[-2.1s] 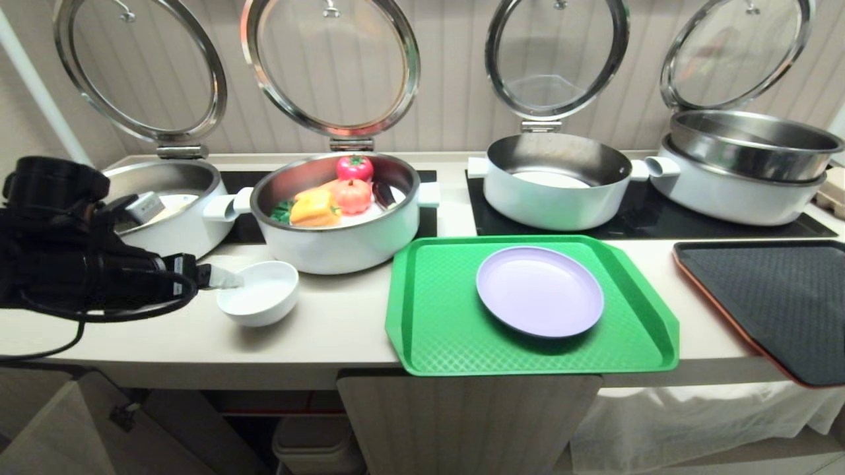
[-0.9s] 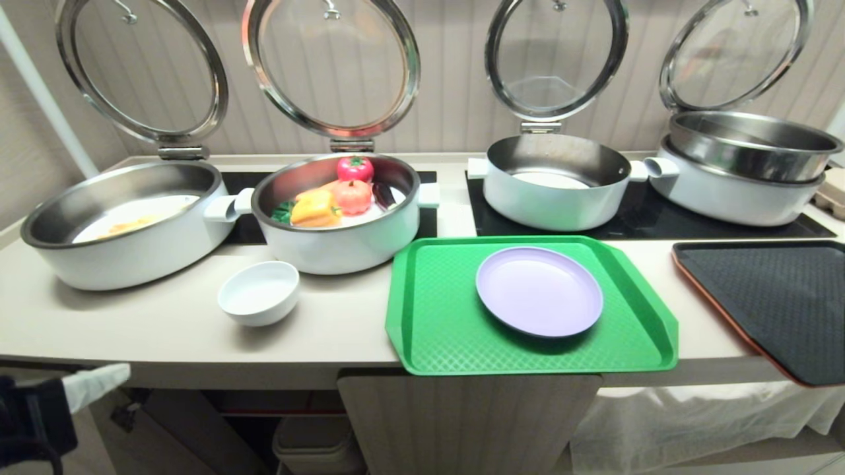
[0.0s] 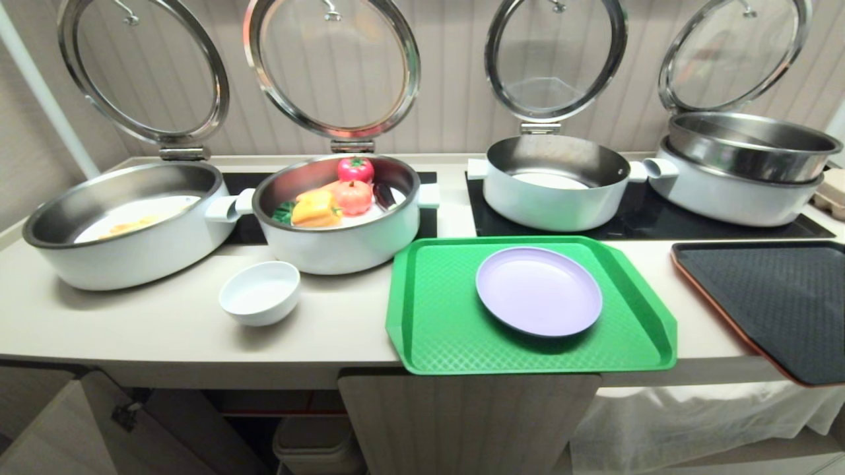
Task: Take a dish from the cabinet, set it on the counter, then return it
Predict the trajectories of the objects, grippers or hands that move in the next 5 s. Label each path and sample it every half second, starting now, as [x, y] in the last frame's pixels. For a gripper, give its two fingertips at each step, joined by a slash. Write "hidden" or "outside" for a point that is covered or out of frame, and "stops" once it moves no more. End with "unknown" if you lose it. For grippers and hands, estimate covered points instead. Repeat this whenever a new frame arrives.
robot's left gripper: outside outside outside outside outside outside outside outside [79, 360]/[82, 360] [140, 336]/[143, 335] [155, 313]/[197, 303]

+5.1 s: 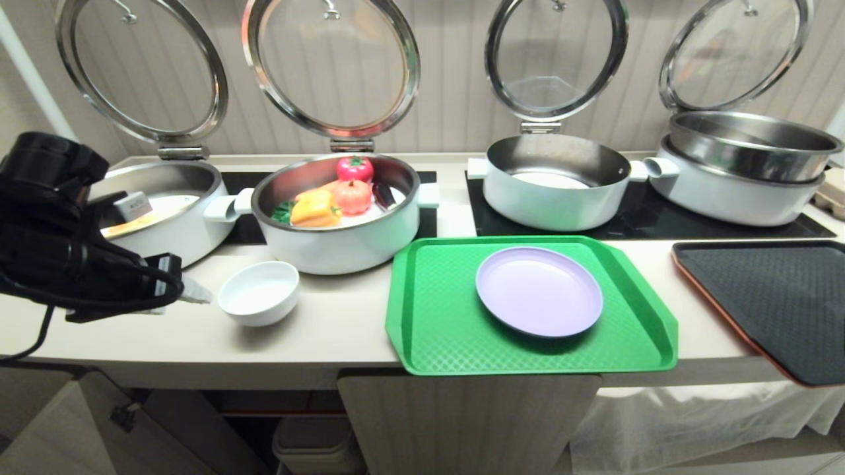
white bowl: [259, 293] [259, 293] [259, 293] [259, 293] [259, 293] [257, 291] [267, 281] [266, 286] [250, 324] [235, 342] [221, 377]
robot's left gripper: [152, 311]/[203, 301] [164, 296]/[228, 286] [194, 289]/[256, 280] [204, 296]/[265, 287] [210, 302]/[271, 293] [222, 303]/[266, 297] [240, 296]/[250, 295] [235, 305]/[245, 303] [219, 341]/[227, 339] [198, 366]/[205, 363] [188, 387]/[196, 384]

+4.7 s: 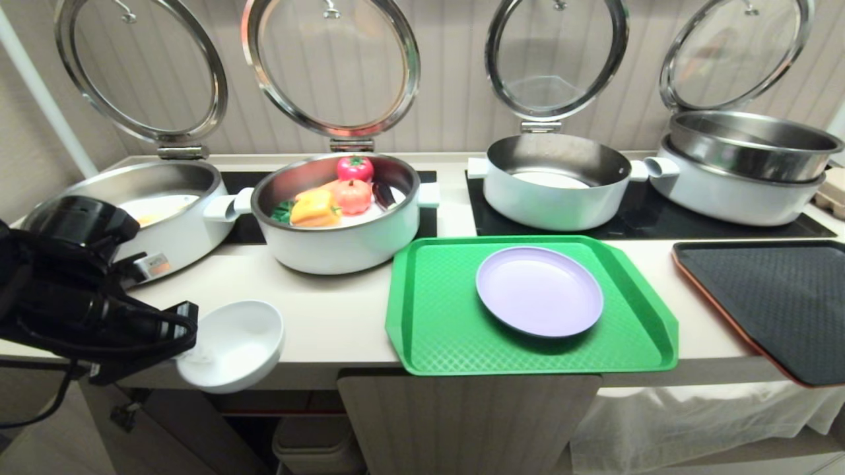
white bowl: [230, 347] [217, 392] [199, 449] [190, 473] stops
robot's left gripper: [195, 366]/[203, 363] [180, 409]/[189, 406] outside outside outside outside outside outside outside stops

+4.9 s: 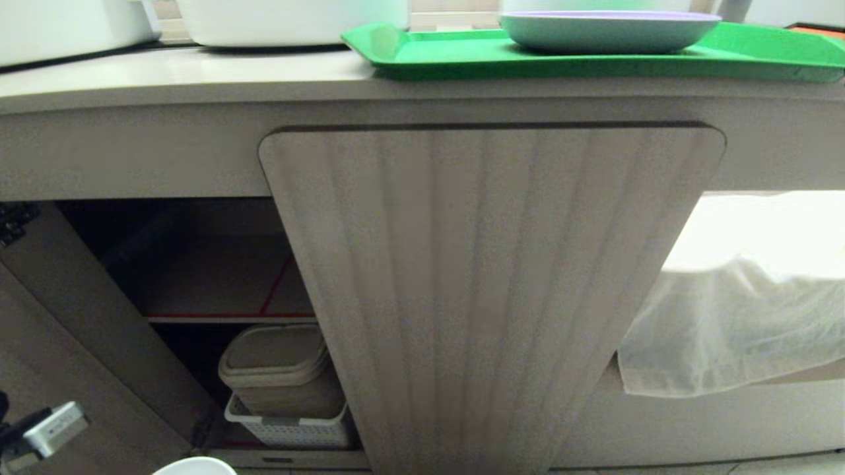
white bowl: [193, 474] [190, 470] [189, 429] [215, 369] [239, 325] [241, 311] [248, 303] [248, 294] [250, 286] [252, 278] [255, 278]
robot's left gripper: outside outside [143, 467]/[152, 461] [182, 407]/[189, 400] [212, 363]/[218, 356] [218, 346]/[223, 340] [229, 338]/[233, 332] [230, 326]/[234, 321] [231, 317]/[234, 312] [233, 309]/[237, 304] [235, 307]/[239, 302]

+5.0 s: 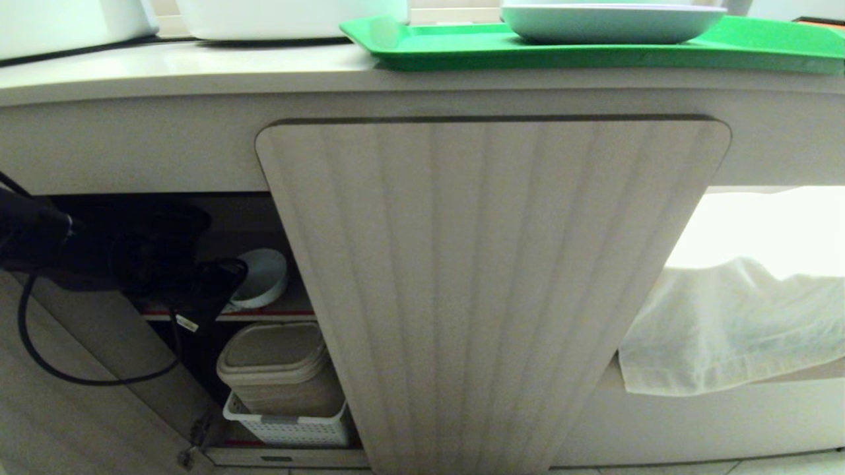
robot's left gripper: [235, 307]/[239, 302] [236, 302]/[240, 297] [240, 297]/[243, 292] [243, 299]/[246, 294] [244, 297]/[247, 292] [234, 309]/[253, 281] [229, 313]/[256, 273] [223, 313]/[253, 268] [221, 304]/[251, 259] [217, 298]/[251, 254] [210, 294]/[249, 253]

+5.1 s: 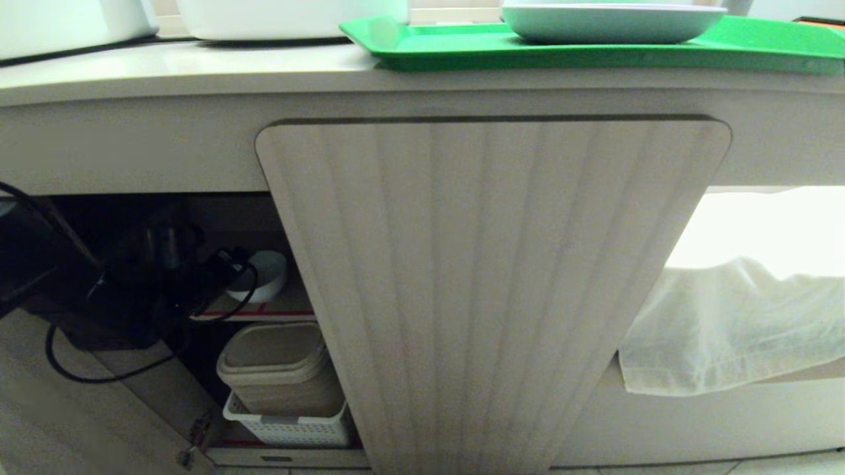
robot's left gripper: [207, 293]/[248, 253] [196, 296]/[240, 255] [187, 301]/[219, 274] [185, 301]/[187, 299] [117, 342]/[119, 341] [57, 392]/[60, 391] [52, 430]/[55, 430] outside outside stops

